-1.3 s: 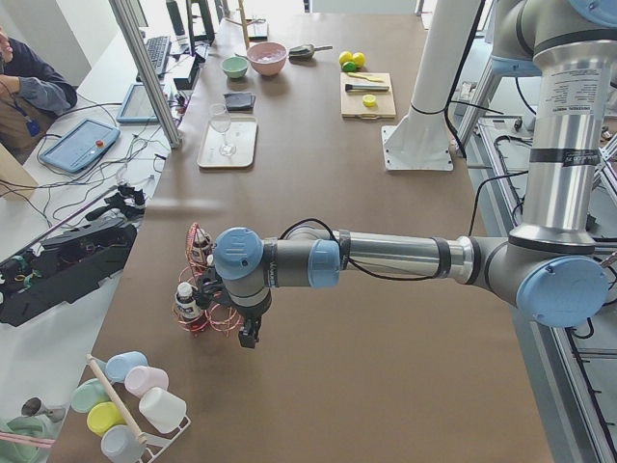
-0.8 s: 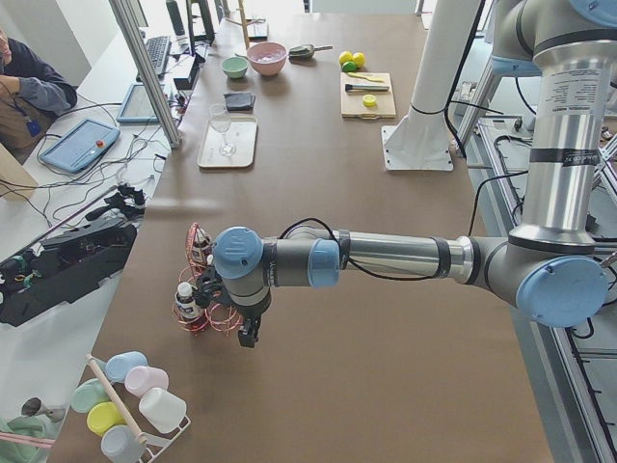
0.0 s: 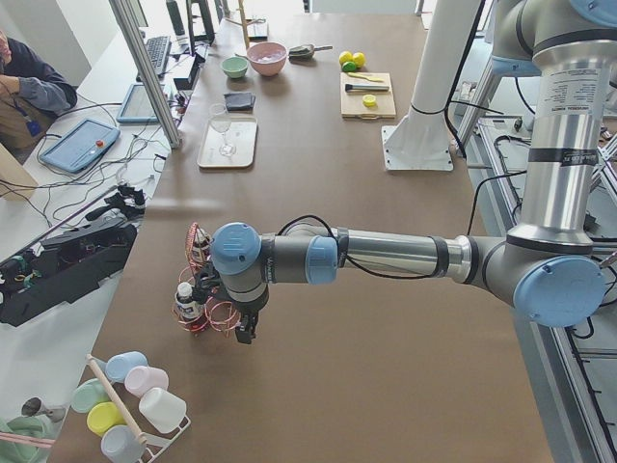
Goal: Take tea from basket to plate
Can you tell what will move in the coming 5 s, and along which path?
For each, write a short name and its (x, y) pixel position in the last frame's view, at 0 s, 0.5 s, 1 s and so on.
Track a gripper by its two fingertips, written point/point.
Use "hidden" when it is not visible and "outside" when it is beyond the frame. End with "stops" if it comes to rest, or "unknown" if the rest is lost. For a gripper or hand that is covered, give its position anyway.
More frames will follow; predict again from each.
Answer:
robot's left gripper: (252, 335)/(262, 300) (253, 336)/(263, 300) (251, 329)/(262, 294) (245, 321)/(260, 287) (221, 302)/(250, 277) (199, 271)/(238, 261) (176, 233)/(217, 231) (170, 231)/(208, 230) (174, 241)/(210, 241) (178, 242)/(209, 244) (182, 244)/(207, 246)

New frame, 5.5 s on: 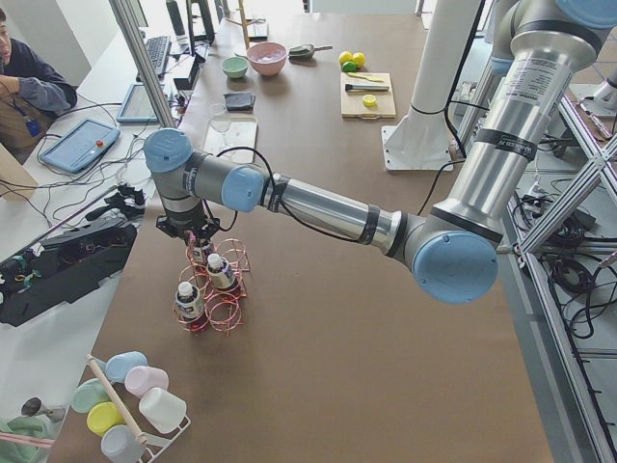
copper wire basket: (212, 286) (215, 268) (219, 250) (240, 214) (263, 176) (285, 147) (302, 133) (308, 128) stops
tea bottle with white cap: (202, 251) (206, 235) (209, 220) (230, 188) (252, 154) (273, 125) (290, 113) (295, 109) stops
tea bottle with white cap: (191, 307) (195, 287) (198, 268) (221, 231) (245, 191) (269, 160) (288, 145) (294, 139) (291, 139) (296, 141) (296, 141)
tea bottle with white cap: (224, 277) (227, 259) (230, 242) (251, 207) (274, 171) (296, 141) (312, 126) (317, 122) stops
robot's left gripper: (190, 244)/(199, 244) (189, 233)/(198, 234) (196, 203)/(204, 204) (221, 162)/(229, 163) (248, 127)/(256, 128) (272, 98)/(279, 99) (292, 83)/(298, 83) (298, 82)/(304, 82) stops
robot's right gripper: (306, 8)/outside (306, 7)/outside (306, 7)/outside (306, 6)/outside (306, 7)/outside (300, 16)/(297, 7) (294, 29)/(286, 22) (287, 42)/(276, 37) (291, 50)/(277, 47) (296, 69)/(280, 64) (295, 74)/(279, 67)

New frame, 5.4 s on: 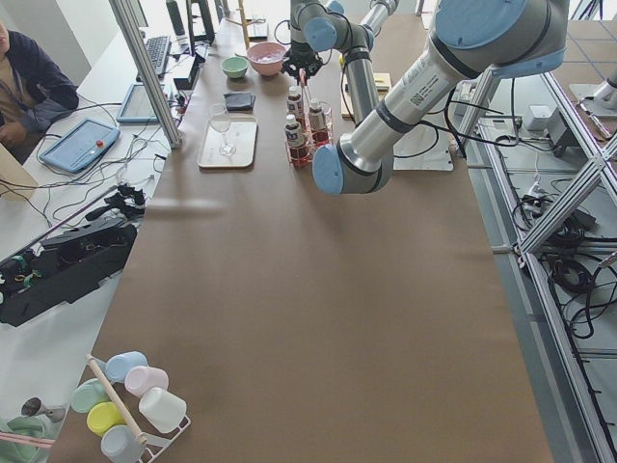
tea bottle with white cap: (296, 110) (296, 110) (296, 109) (295, 108) (292, 98) (286, 81) (277, 69) (263, 61) (239, 67) (220, 80) (223, 93)
robot's right gripper: (298, 80)/(282, 73) (301, 89)/(286, 81) (298, 93)/(285, 86) (293, 94)/(286, 90) (295, 85)/(289, 82) (284, 63)/(279, 61) (266, 35)/(261, 33) (253, 37)/(250, 34) (223, 44)/(221, 41) (209, 61)/(208, 58) (216, 79)/(215, 76)

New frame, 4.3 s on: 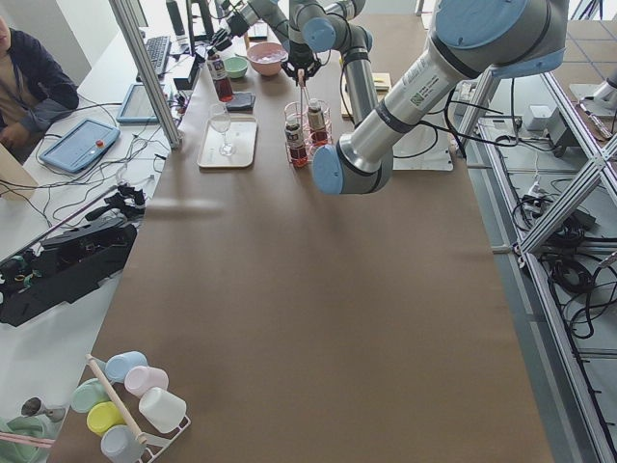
copper wire basket: (308, 128) (308, 128) (308, 128) (308, 128) (308, 128) (308, 128) (302, 129) (294, 129) (286, 129) (270, 148) (255, 179)
tea bottle with white cap: (219, 76) (222, 88) (225, 101) (227, 106) stops
tea bottle with white cap: (296, 141) (296, 141) (296, 141) (296, 141) (296, 141) (296, 141) (290, 141) (281, 141) (273, 142) (255, 163) (237, 197)
tea bottle with white cap: (317, 123) (317, 123) (317, 123) (317, 123) (317, 123) (317, 123) (311, 123) (304, 123) (296, 123) (280, 143) (266, 174)
robot's left gripper: (297, 86)/(303, 86) (297, 87)/(303, 87) (297, 88)/(303, 88) (297, 88)/(303, 88) (297, 88)/(303, 88) (297, 88)/(303, 88) (297, 87)/(303, 87) (295, 84)/(301, 84) (281, 83)/(288, 83) (260, 97)/(267, 97) (235, 130)/(243, 130)
robot's right gripper: (209, 54)/(207, 50) (214, 75)/(213, 72) (218, 84)/(218, 80) (219, 86)/(218, 82) (221, 88)/(219, 80) (223, 87)/(220, 76) (221, 64)/(217, 53) (233, 30)/(230, 20) (251, 25)/(251, 15) (282, 25)/(285, 14) (306, 22)/(306, 11)

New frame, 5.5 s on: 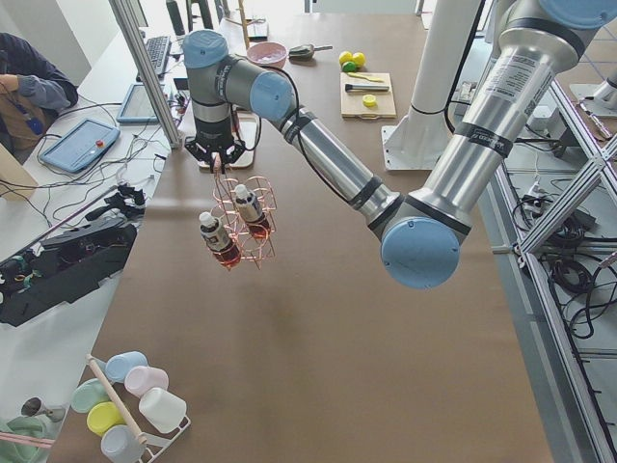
copper wire basket: (242, 219) (236, 255) (233, 274) (231, 286) stops
tea bottle with white cap: (220, 240) (212, 277) (208, 297) (205, 310) (204, 316) (204, 317) (202, 316) (200, 314) (202, 313) stops
tea bottle with white cap: (253, 212) (247, 247) (244, 266) (242, 278) stops
robot's left gripper: (214, 173)/(223, 173) (208, 214)/(217, 214) (208, 238)/(217, 238) (202, 250)/(211, 250) (198, 254)/(207, 254) (199, 255)/(208, 255) (199, 254)/(208, 254) (199, 253)/(209, 254) (200, 254)/(209, 254) (200, 253)/(209, 253) (195, 251)/(213, 252)

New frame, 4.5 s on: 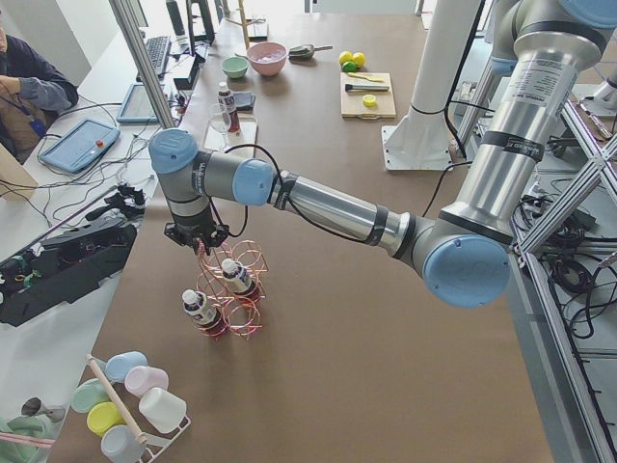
robot's left gripper: (200, 253)/(209, 253) (196, 251)/(212, 252) (186, 249)/(223, 250) (203, 267)/(240, 256) (240, 305)/(267, 277) (260, 320)/(268, 283) (269, 348)/(277, 311) (277, 358)/(285, 322) stops

